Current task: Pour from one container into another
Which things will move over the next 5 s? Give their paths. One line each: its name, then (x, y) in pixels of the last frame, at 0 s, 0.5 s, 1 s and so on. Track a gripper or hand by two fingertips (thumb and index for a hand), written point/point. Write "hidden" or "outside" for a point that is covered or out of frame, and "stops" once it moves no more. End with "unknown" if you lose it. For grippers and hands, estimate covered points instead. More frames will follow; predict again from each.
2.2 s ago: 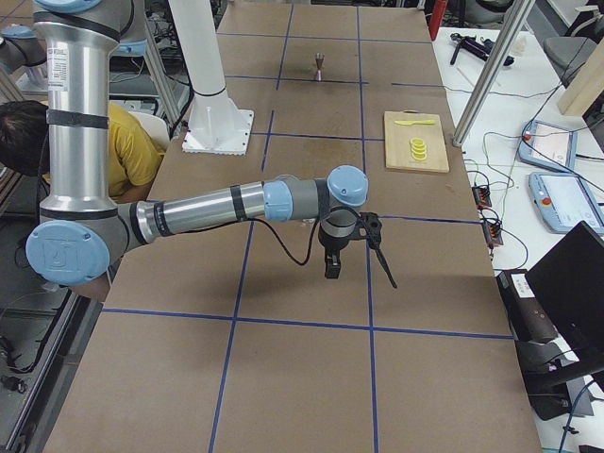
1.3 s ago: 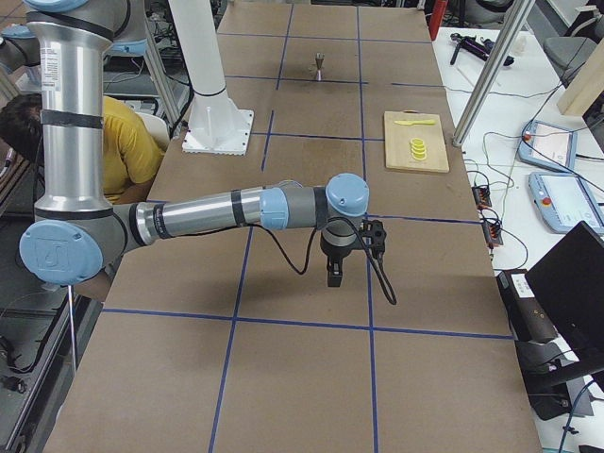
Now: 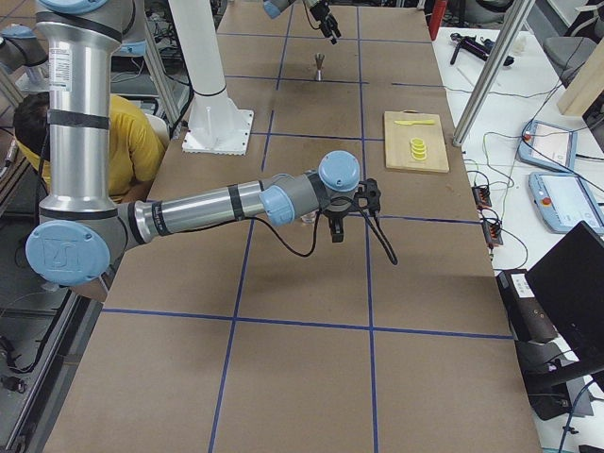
robot's left gripper: (337, 42)/(333, 48) (327, 46)/(325, 54) (321, 48)/(319, 57) (315, 55)/(314, 64) (315, 63)/(313, 72) (316, 68)/(315, 74) stops

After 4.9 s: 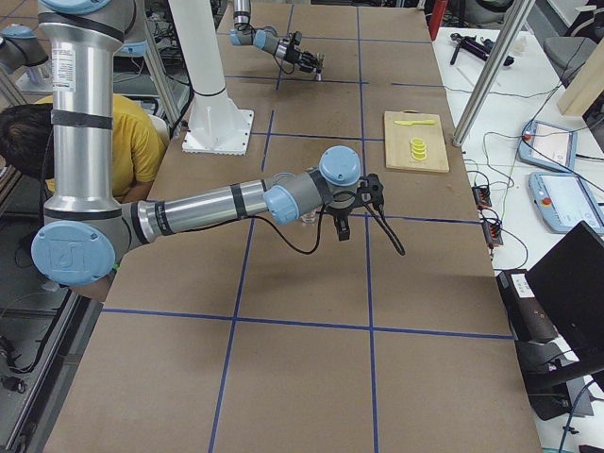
metal jigger: (319, 67) (321, 65) (323, 63) (324, 65) (323, 70) (323, 75) (327, 75) (331, 74) stops
robot's left gripper: (319, 70)/(318, 75) (319, 71)/(319, 75) (322, 69)/(322, 71) (324, 68)/(324, 70) (324, 77)/(324, 79) (323, 82)/(323, 84) (329, 81)/(328, 83) (334, 80)/(332, 82) stops
robot's right gripper: (335, 205)/(341, 234) (335, 205)/(341, 234) (336, 204)/(342, 233) (347, 186)/(356, 214) (345, 156)/(358, 176) (324, 138)/(334, 156) (306, 155)/(313, 175) (298, 167)/(301, 187) (291, 178)/(292, 199) (291, 187)/(292, 208) (293, 196)/(293, 216)

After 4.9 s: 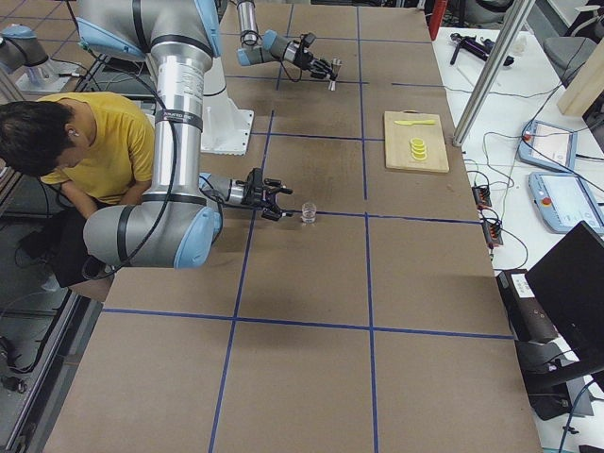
metal jigger: (334, 75) (334, 75) (334, 75) (334, 75) (334, 75) (334, 75) (334, 75) (333, 77) (333, 84) (331, 92) (329, 98)
small clear glass cup: (309, 213) (309, 213) (309, 213) (309, 213) (309, 213) (309, 212) (315, 201) (324, 171) (331, 135) (337, 108) (341, 96)
robot's left gripper: (335, 81)/(334, 83) (335, 81)/(334, 83) (335, 80)/(334, 83) (335, 80)/(334, 83) (335, 80)/(334, 83) (335, 80)/(334, 83) (335, 80)/(334, 83) (334, 82)/(333, 84) (334, 91)/(333, 93) (333, 98)/(331, 101) (332, 104)/(330, 107)
robot's right gripper: (292, 194)/(293, 214) (296, 198)/(296, 218) (301, 206)/(300, 225) (306, 206)/(305, 225) (310, 206)/(309, 223) (313, 209)/(312, 223) (317, 203)/(317, 214) (327, 172)/(329, 182) (331, 134)/(335, 142) (337, 107)/(342, 113) (340, 100)/(346, 105)

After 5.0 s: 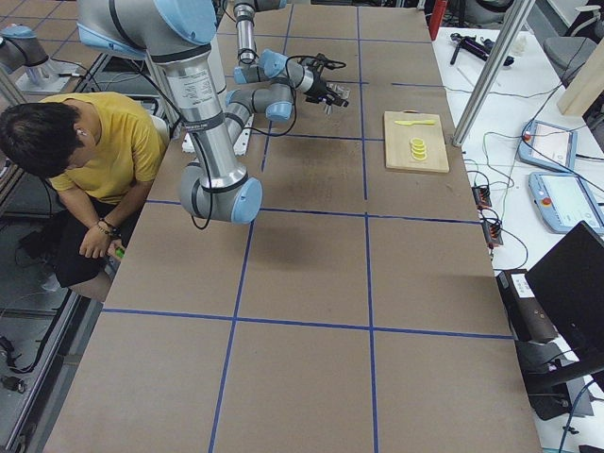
green-handled grabber stick: (126, 261) (126, 263) (125, 263) (123, 263) (122, 263) (122, 263) (122, 262) (121, 260) (119, 258) (116, 259) (111, 262)
hand on the left: (122, 247)/(117, 259) (122, 248)/(118, 260) (122, 250)/(117, 261) (121, 251)/(116, 261) (120, 251)/(115, 261) (120, 250)/(114, 260) (119, 249)/(113, 259) (116, 244)/(111, 254) (114, 240)/(108, 249) (111, 239)/(105, 249) (105, 238)/(100, 248)

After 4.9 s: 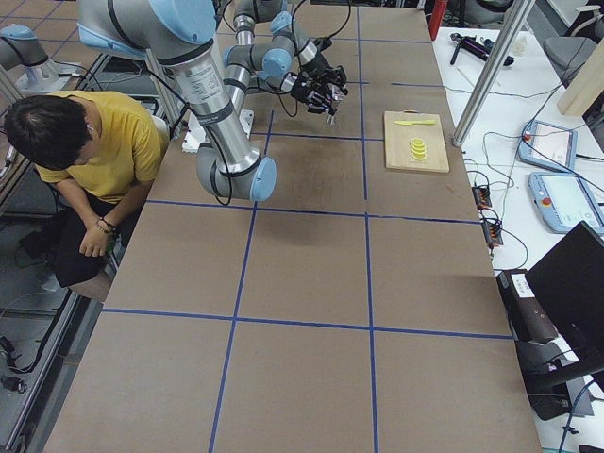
metal jigger: (332, 108) (332, 108) (332, 108) (332, 108) (333, 105) (335, 100) (337, 96) (342, 89) (350, 80) (358, 72) (358, 71)
small clear glass cup: (337, 91) (337, 90) (338, 89) (339, 89) (340, 94) (341, 101) (342, 108) (342, 129) (337, 153) (328, 168) (322, 181)
green-handled grabber stick: (113, 260) (104, 266) (94, 270) (86, 271) (83, 271) (84, 269) stops
hand on the left: (109, 238)/(103, 248) (95, 237)/(90, 249) (84, 239)/(79, 250) (77, 246)/(72, 254) (75, 248)/(70, 254) (77, 246)/(71, 252) (78, 243)/(72, 250) (76, 244)/(71, 250) (72, 244)/(67, 250) stops
robot's left gripper: (335, 114)/(333, 117) (335, 114)/(333, 117) (335, 114)/(333, 117) (335, 114)/(333, 117) (335, 114)/(333, 117) (335, 111)/(333, 114) (338, 101)/(336, 104) (344, 95)/(343, 97) (350, 87)/(349, 89) (358, 78)/(357, 80) (360, 77)/(359, 79)
robot's right gripper: (335, 99)/(346, 95) (336, 100)/(347, 94) (337, 99)/(347, 94) (338, 100)/(348, 93) (338, 97)/(348, 92) (340, 95)/(348, 95) (340, 104)/(344, 109) (342, 133)/(342, 142) (342, 157)/(339, 167) (334, 169)/(330, 179) (324, 185)/(320, 195)

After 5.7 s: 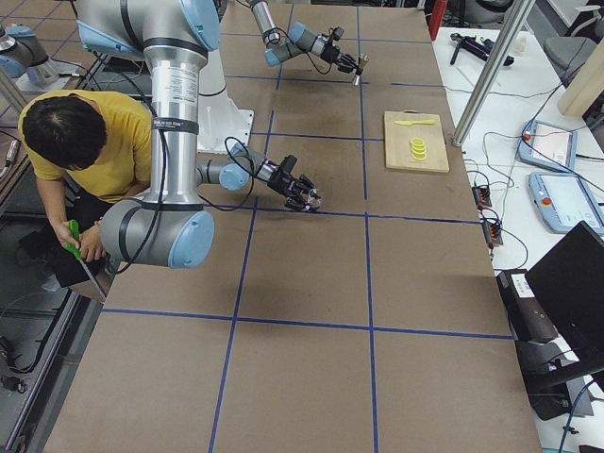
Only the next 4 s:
metal jigger: (360, 70) (360, 69) (360, 69) (360, 69) (359, 68) (351, 61) (344, 55) (336, 51) (330, 55)
small clear glass cup: (313, 199) (311, 203) (308, 206) (307, 209) (306, 211) (306, 210) stops
green-handled grabber stick: (85, 266) (90, 264) (94, 261) (96, 260) (96, 258) (96, 255) (96, 251) (100, 247) (110, 241)
hand on the left: (77, 244)/(73, 250) (82, 243)/(77, 248) (87, 241)/(81, 245) (88, 240)/(83, 244) (89, 238)/(84, 242) (90, 232)/(85, 237) (91, 226)/(86, 231) (96, 221)/(91, 227) (106, 220)/(101, 226)
hand on the right: (80, 245)/(82, 259) (85, 252)/(87, 265) (90, 258)/(91, 270) (94, 266)/(98, 279) (98, 274)/(104, 287) (96, 269)/(101, 284) (94, 264)/(98, 280) (98, 260)/(101, 276) (111, 259)/(112, 272)
robot's left gripper: (360, 76)/(359, 78) (359, 75)/(358, 77) (359, 75)/(358, 77) (359, 74)/(358, 76) (359, 74)/(358, 76) (357, 73)/(356, 75) (345, 63)/(345, 65) (335, 57)/(334, 58) (330, 59)/(330, 61)
robot's right gripper: (320, 201)/(316, 211) (315, 206)/(311, 215) (314, 207)/(310, 216) (314, 210)/(310, 219) (313, 213)/(308, 223) (312, 213)/(308, 222) (313, 212)/(309, 221) stops

